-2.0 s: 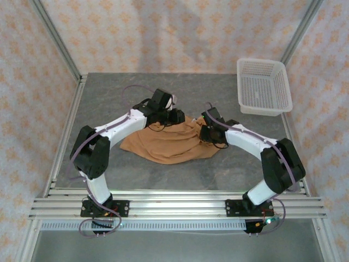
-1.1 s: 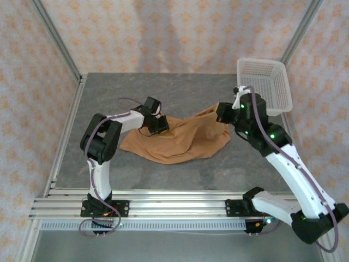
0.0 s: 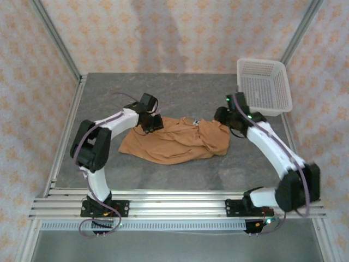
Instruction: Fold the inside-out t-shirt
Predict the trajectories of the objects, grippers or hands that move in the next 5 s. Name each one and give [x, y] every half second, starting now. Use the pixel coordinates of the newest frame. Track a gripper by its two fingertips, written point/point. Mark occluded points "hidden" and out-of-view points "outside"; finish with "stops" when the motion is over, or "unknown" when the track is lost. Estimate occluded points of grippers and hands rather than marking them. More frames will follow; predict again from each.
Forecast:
orange t-shirt: [174, 139] [174, 139] [174, 138] [174, 137] [173, 133] [173, 126] [177, 124] [179, 110] [172, 122] [170, 129] [170, 133]
robot's left gripper: [159, 128]/[161, 127] [141, 118]/[147, 115] [142, 127]/[148, 124] [148, 122]/[148, 122] [142, 109]/[142, 109] [117, 90]/[118, 90] [95, 80]/[95, 80] [89, 75]/[90, 75] [78, 70]/[79, 70] [130, 77]/[133, 76] [133, 105]/[142, 102]
robot's right gripper: [219, 115]/[227, 118] [198, 120]/[207, 121] [199, 123]/[204, 123] [201, 123]/[202, 124] [207, 111]/[207, 111] [231, 78]/[231, 78] [260, 57]/[260, 57] [262, 61]/[262, 61] [271, 57]/[271, 57] [211, 65]/[216, 65] [203, 96]/[215, 97]

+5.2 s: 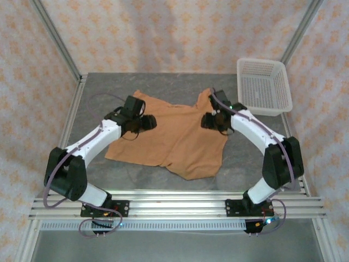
orange t-shirt: [170, 134] [172, 125] [172, 121] [172, 120] [172, 122] [171, 126] stops
robot's left gripper: [145, 126]/[154, 123] [144, 131]/[151, 128] [129, 127]/[140, 124] [125, 147]/[136, 143] [125, 141]/[125, 141] [119, 112]/[119, 112] [156, 115]/[166, 115] [175, 130]/[182, 129] [184, 134]/[192, 132] [190, 131]/[190, 131] [183, 127]/[183, 127]
robot's right gripper: [205, 124]/[214, 126] [209, 132]/[210, 132] [206, 137]/[214, 139] [205, 153]/[212, 154] [208, 144]/[208, 144] [215, 124]/[215, 124] [206, 123]/[211, 125] [202, 127]/[202, 127] [202, 125]/[202, 125] [204, 123]/[204, 123] [218, 113]/[218, 113]

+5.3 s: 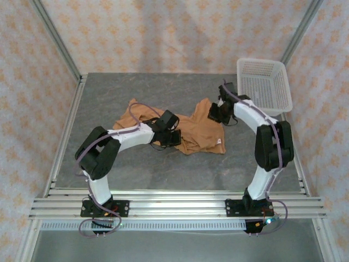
robot's left gripper: [179, 143]/[179, 143] [183, 136]/[183, 136] [180, 130]/[180, 130] [176, 126]/[180, 125] [183, 132]/[191, 130] [193, 135]/[193, 135] [189, 119]/[190, 119] [187, 136]/[188, 136] [188, 136]/[188, 136] [191, 134]/[191, 133] [191, 133]/[191, 133]
robot's right gripper: [210, 118]/[211, 119] [192, 141]/[199, 143] [197, 135]/[197, 135] [208, 119]/[208, 119] [207, 118]/[207, 118] [207, 118]/[207, 118] [217, 116]/[217, 116] [211, 122]/[212, 123] [201, 127]/[201, 127] [214, 121]/[215, 122] [200, 128]/[200, 128]

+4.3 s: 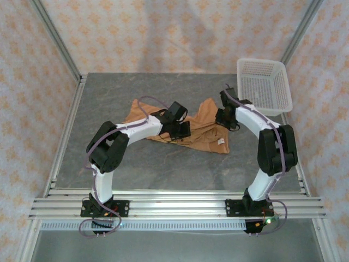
robot's left gripper: [189, 135]/[189, 135] [191, 133]/[191, 133] [191, 133]/[191, 133] [191, 132]/[191, 132] [183, 126]/[191, 124] [179, 123]/[186, 121] [186, 127]/[188, 127] [181, 119]/[181, 119] [186, 126]/[186, 126] [188, 129]/[188, 129] [187, 129]/[188, 129]
robot's right gripper: [219, 123]/[223, 124] [204, 126]/[204, 126] [194, 128]/[200, 131] [196, 124]/[196, 124] [204, 113]/[204, 113] [201, 126]/[205, 128] [200, 127]/[202, 128] [219, 126]/[219, 126] [215, 132]/[218, 134] [198, 134]/[198, 134] [197, 135]/[200, 136]

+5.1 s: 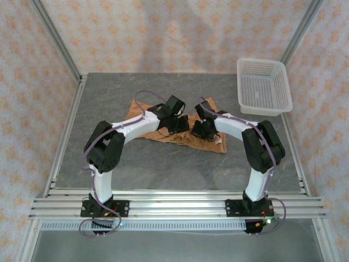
robot's left gripper: [187, 129]/[187, 128] [189, 123]/[189, 123] [190, 126]/[190, 125] [187, 126]/[187, 126] [185, 127]/[185, 127] [184, 130]/[192, 128] [201, 134]/[205, 133] [200, 134]/[206, 132] [199, 133]/[200, 133] [203, 115]/[203, 115] [192, 135]/[198, 134]
robot's right gripper: [198, 135]/[198, 135] [200, 118]/[200, 118] [212, 123]/[216, 125] [195, 139]/[203, 141] [205, 129]/[205, 129] [215, 129]/[215, 129] [211, 128]/[211, 128] [211, 126]/[211, 126] [212, 125]/[212, 125] [216, 133]/[216, 133] [219, 125]/[222, 127]

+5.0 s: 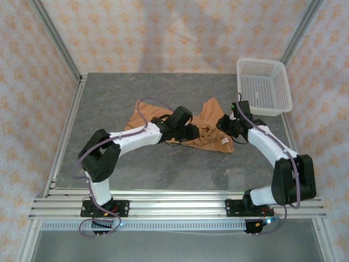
orange t-shirt: [182, 126] [182, 126] [182, 126] [183, 127] [183, 127] [181, 127] [180, 127] [180, 127] [180, 127] [177, 125] [164, 115]
robot's left gripper: [192, 136]/[198, 134] [196, 135]/[201, 134] [184, 133]/[188, 132] [161, 134]/[164, 132] [157, 131]/[161, 129] [138, 123]/[143, 120] [133, 132]/[141, 128] [135, 129]/[142, 126] [136, 128]/[140, 126] [133, 117]/[133, 117] [100, 75]/[100, 75]
robot's right gripper: [219, 125]/[222, 127] [210, 132]/[212, 133] [211, 131]/[211, 131] [233, 114]/[233, 114] [236, 118]/[240, 120] [187, 126]/[195, 128] [182, 129]/[190, 130] [185, 131]/[187, 131] [185, 131]/[187, 131] [189, 124]/[189, 124] [217, 70]/[217, 70]

